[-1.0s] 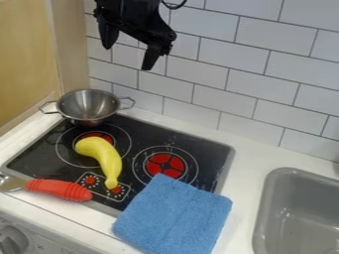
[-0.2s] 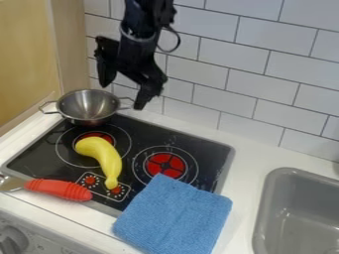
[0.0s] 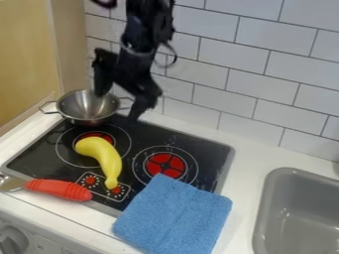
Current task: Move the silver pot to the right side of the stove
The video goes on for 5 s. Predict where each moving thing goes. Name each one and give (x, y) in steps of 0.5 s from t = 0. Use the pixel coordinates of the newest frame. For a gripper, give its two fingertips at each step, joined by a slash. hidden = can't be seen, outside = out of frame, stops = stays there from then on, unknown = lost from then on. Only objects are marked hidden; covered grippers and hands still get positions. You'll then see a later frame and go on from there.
silver pot: (88, 107) (88, 107) (88, 107) (87, 107) (87, 107) (83, 108) (82, 103) (102, 87) (154, 86) (189, 113) (201, 130)
black robot gripper: (99, 96)/(131, 120) (95, 111)/(127, 132) (88, 115)/(120, 134) (93, 116)/(114, 130) (99, 117)/(109, 126) (99, 118)/(105, 125) (100, 113)/(106, 121) (120, 100)/(127, 110) (170, 101)/(176, 111) (203, 128)/(208, 140) (212, 146)/(215, 158)

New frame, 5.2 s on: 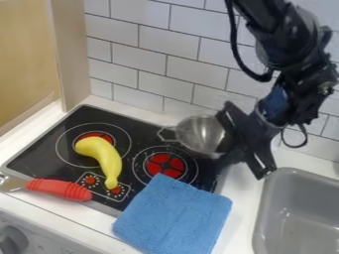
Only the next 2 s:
silver pot: (206, 137) (207, 141) (204, 144) stops
black robot gripper: (216, 153)/(217, 165) (217, 157)/(220, 170) (209, 159)/(217, 179) (207, 150)/(225, 181) (207, 145)/(230, 182)

